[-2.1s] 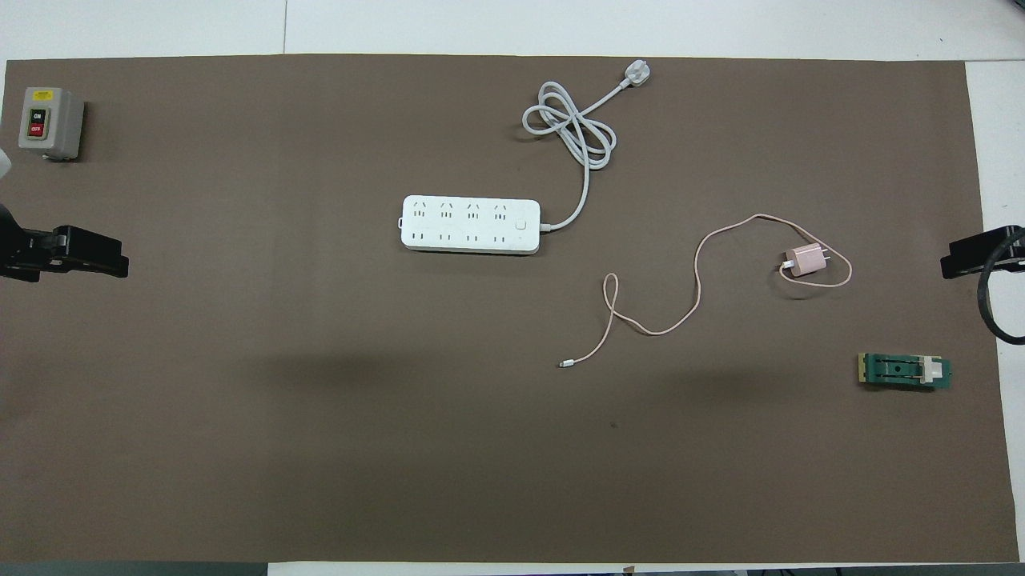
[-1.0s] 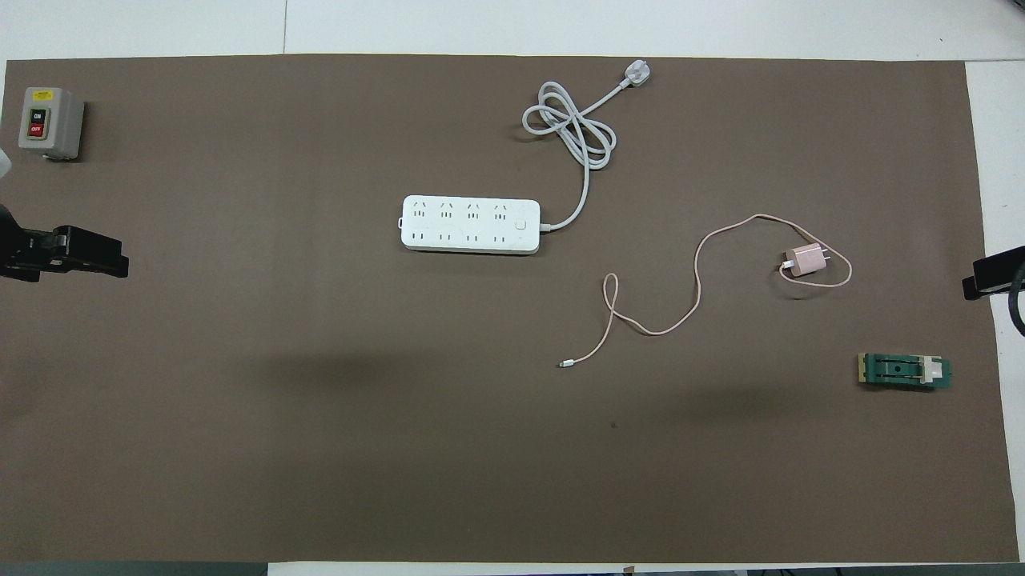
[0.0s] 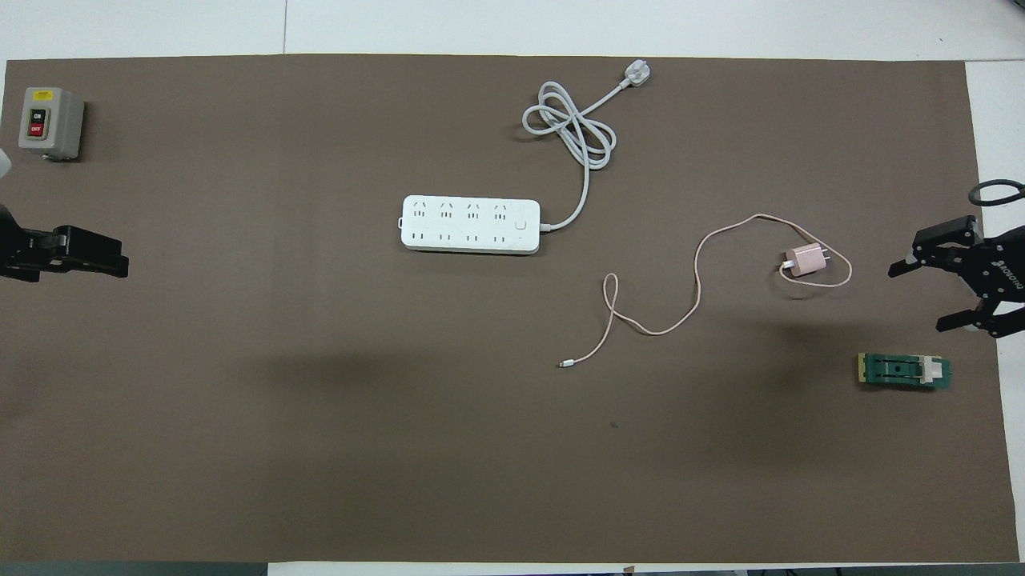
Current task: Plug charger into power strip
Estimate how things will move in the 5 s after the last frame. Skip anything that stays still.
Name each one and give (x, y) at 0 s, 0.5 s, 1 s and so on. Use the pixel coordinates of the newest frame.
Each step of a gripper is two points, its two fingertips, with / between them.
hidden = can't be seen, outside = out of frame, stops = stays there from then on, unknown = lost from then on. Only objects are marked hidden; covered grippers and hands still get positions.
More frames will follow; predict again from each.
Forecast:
pink charger with cable: (806, 259) (806, 259) (806, 259) (807, 259) (807, 259) (806, 261) (805, 261) (804, 262) (790, 248) (723, 227) (656, 206)
robot's left gripper: (117, 267)/(33, 272) (120, 267)/(36, 272) (196, 261)/(130, 270) (285, 232)/(250, 259) (375, 180)/(369, 217) (454, 193)/(453, 218) (502, 200)/(507, 222) (522, 194)/(521, 217) (541, 192)/(539, 218) stops
robot's right gripper: (940, 322)/(894, 273) (882, 317)/(853, 262) (848, 300)/(830, 244) (834, 300)/(818, 246) (828, 296)/(815, 242) (825, 288)/(812, 235) (812, 286)/(801, 241) (805, 277)/(798, 249) (794, 264)/(786, 234) (748, 245)/(740, 209) (660, 231)/(654, 194)

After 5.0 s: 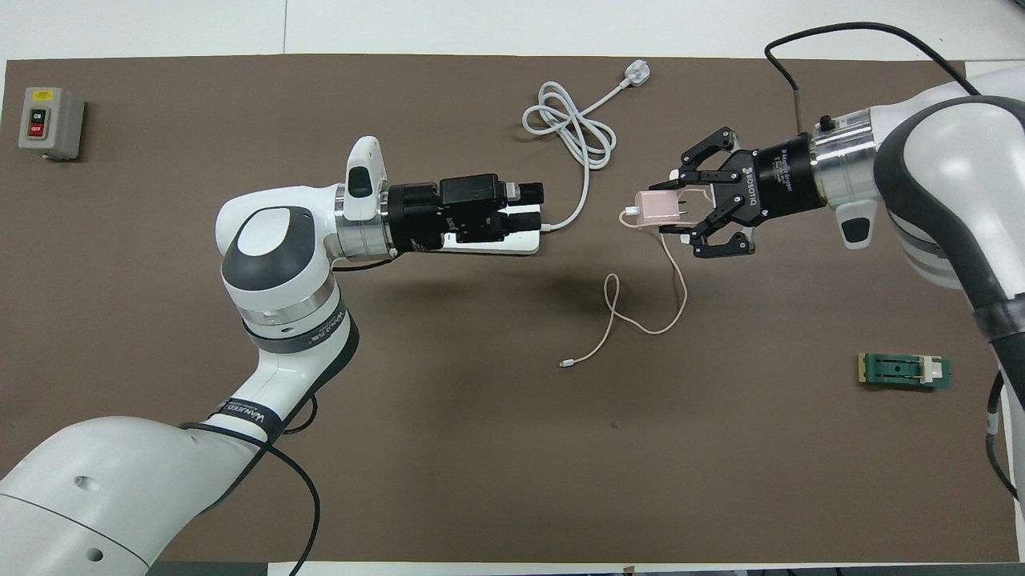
pink charger with cable: (657, 206) (595, 192) (553, 186) (553, 185) (554, 182) (555, 181) (539, 171) (508, 153) (401, 180) (317, 235) (269, 253)
robot's left gripper: (540, 191)/(537, 217) (539, 187)/(536, 213) (545, 186)/(541, 213) (546, 184)/(542, 210) (555, 190)/(553, 200) (555, 190)/(553, 199) (558, 184)/(556, 194) (520, 156)/(516, 166) (410, 182)/(401, 192) (318, 252)/(301, 258) (263, 264)/(242, 269)
robot's right gripper: (660, 231)/(654, 194) (577, 211)/(576, 172) (552, 211)/(551, 172) (552, 210)/(551, 172) (552, 206)/(552, 166) (552, 207)/(552, 165) (570, 214)/(572, 140) (648, 210)/(649, 125) (740, 234)/(729, 143) (839, 255)/(791, 189) (940, 237)/(859, 223)

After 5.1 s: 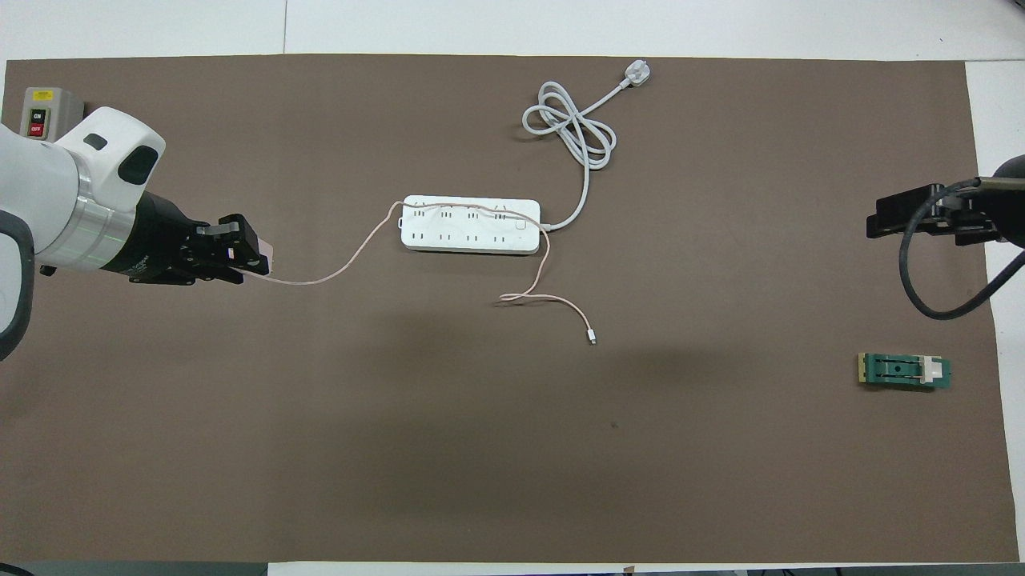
pink charger with cable: (258, 256) (253, 271) (164, 282) hidden hidden (205, 246) hidden hidden hidden hidden hidden
robot's left gripper: (261, 265)/(239, 273) (256, 285)/(233, 294) (173, 289)/(147, 293) outside (23, 289)/outside (218, 230)/(212, 255) (349, 229)/(351, 252) (392, 198)/(393, 218) (413, 197)/(414, 216) (418, 213)/(419, 232) (417, 220)/(418, 239)
robot's right gripper: (957, 234)/(874, 227) outside/(932, 258) outside/(934, 274) outside/(942, 274) outside/(951, 271) outside/(954, 271) outside/(961, 271) stops

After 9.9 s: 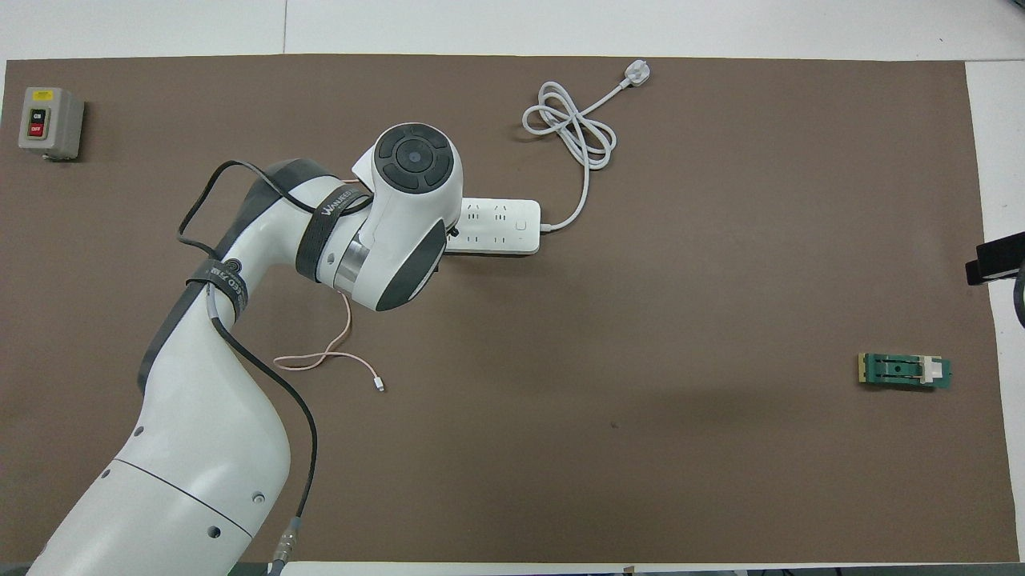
robot's left gripper: (429, 226)/(429, 244) (428, 226)/(426, 245) (428, 226)/(425, 245) (428, 227)/(425, 246) (419, 226)/(410, 262) (384, 201)/(367, 261) (312, 182)/(274, 245) (117, 221)/(41, 274) (29, 286)/outside (62, 280)/outside (96, 283)/(8, 295)

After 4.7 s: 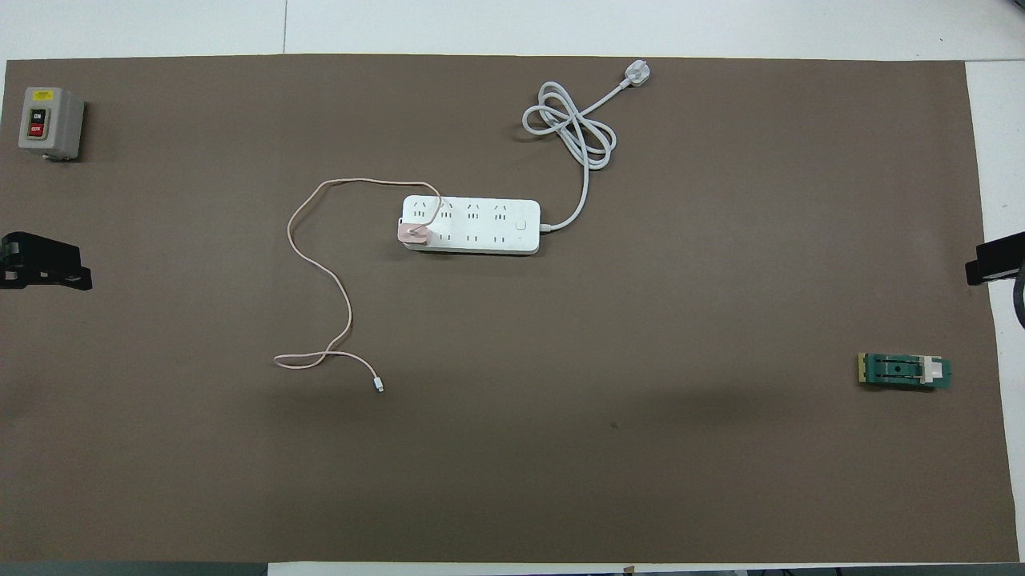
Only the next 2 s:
robot's left gripper: (81, 280)/outside (105, 286)/(17, 293) (140, 288)/(53, 290) stops

